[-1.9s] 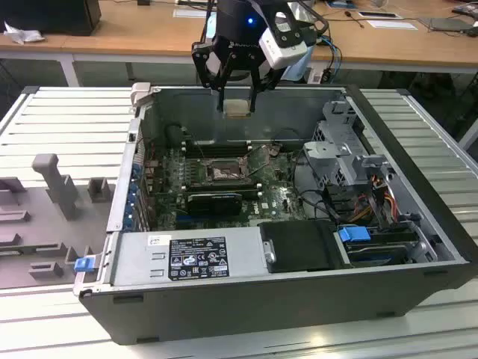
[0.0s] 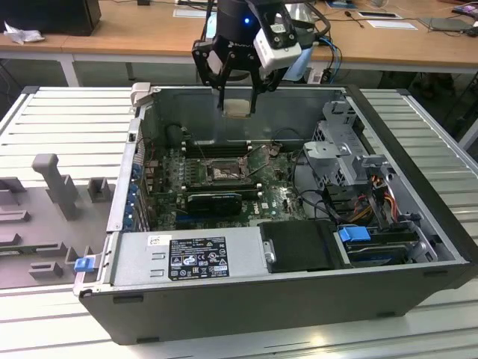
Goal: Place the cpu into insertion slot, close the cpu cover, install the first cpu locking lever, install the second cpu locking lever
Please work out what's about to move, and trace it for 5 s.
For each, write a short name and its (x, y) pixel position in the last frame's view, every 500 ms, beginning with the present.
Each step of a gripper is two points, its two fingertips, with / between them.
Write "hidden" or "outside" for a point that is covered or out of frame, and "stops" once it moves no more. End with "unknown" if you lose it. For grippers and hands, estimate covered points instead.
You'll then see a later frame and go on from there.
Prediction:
gripper: (250, 111)/(224, 109) (251, 112)/(225, 108) (251, 114)/(225, 109) (251, 114)/(226, 109) (252, 115)/(227, 109) (252, 116)/(228, 109) (253, 117)/(229, 109) (253, 119)/(231, 109) stops

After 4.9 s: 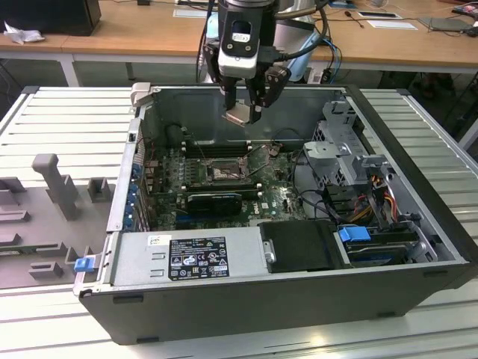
gripper: (253, 122)/(232, 111) (253, 122)/(233, 111) (253, 123)/(234, 111) (253, 124)/(236, 111) (252, 125)/(237, 111) (252, 126)/(239, 112) (252, 129)/(239, 114) stops

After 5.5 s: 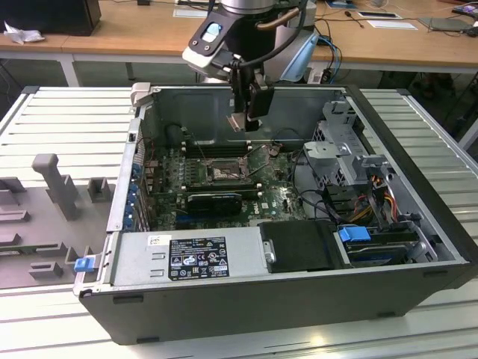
silver square CPU chip: (243, 121) (243, 122) (244, 123) (244, 125) (244, 127) (244, 129) (244, 131) (244, 132) (243, 134) stops
gripper: (250, 131)/(242, 115) (250, 131)/(242, 116) (249, 132)/(243, 116) (248, 134)/(244, 117) (248, 137)/(243, 121) (247, 139)/(243, 123) (247, 141)/(243, 125) (247, 142)/(243, 126) (247, 143)/(243, 127) stops

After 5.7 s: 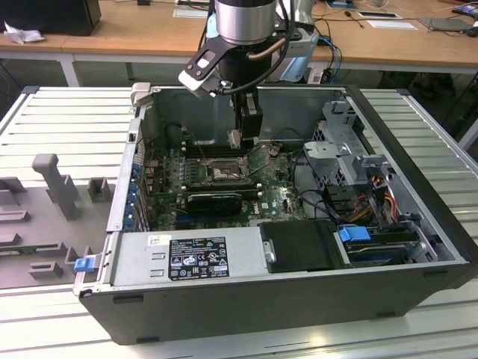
silver square CPU chip: (243, 138) (242, 140) (242, 142) (241, 144) (239, 146) (236, 149) (234, 151) (232, 154) (231, 158) (229, 161) (228, 163)
gripper: (246, 149)/(242, 133) (246, 150)/(242, 134) (246, 152)/(242, 135) (245, 154)/(241, 138) (241, 157)/(238, 141) (238, 159)/(235, 143) (236, 163)/(233, 147) (234, 164)/(232, 148) (232, 168)/(230, 152) (231, 170)/(229, 155) (228, 172)/(226, 157)

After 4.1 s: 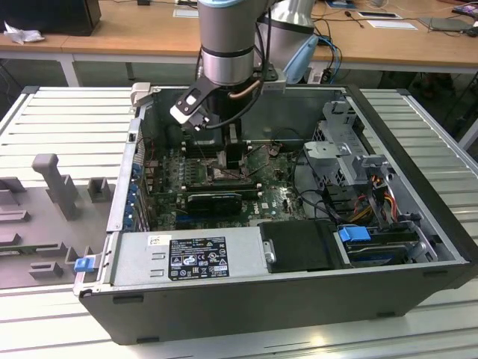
silver square CPU chip: (231, 159) (229, 162) (228, 164) (227, 165) (226, 167) stops
gripper: (232, 169)/(230, 153) (231, 171)/(229, 155) (228, 173)/(226, 157) (227, 174)/(226, 159) (226, 178)/(225, 163) (226, 178)/(225, 163) (226, 178)/(225, 164) (226, 179)/(225, 164) (226, 179)/(225, 164) (226, 179)/(225, 162) (227, 176)/(225, 160)

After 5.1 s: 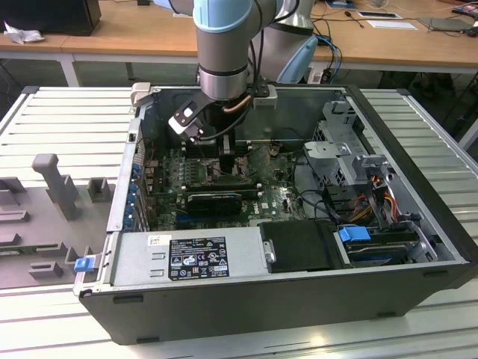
gripper: (226, 175)/(225, 161) (226, 170)/(226, 164) (226, 166)/(226, 166) (226, 164)/(226, 164) (230, 163)/(230, 163) (231, 162)/(231, 161) (233, 162)/(233, 161) (233, 160)/(233, 160) (234, 160)/(234, 160) (235, 158)/(235, 158) (237, 157)/(237, 157)

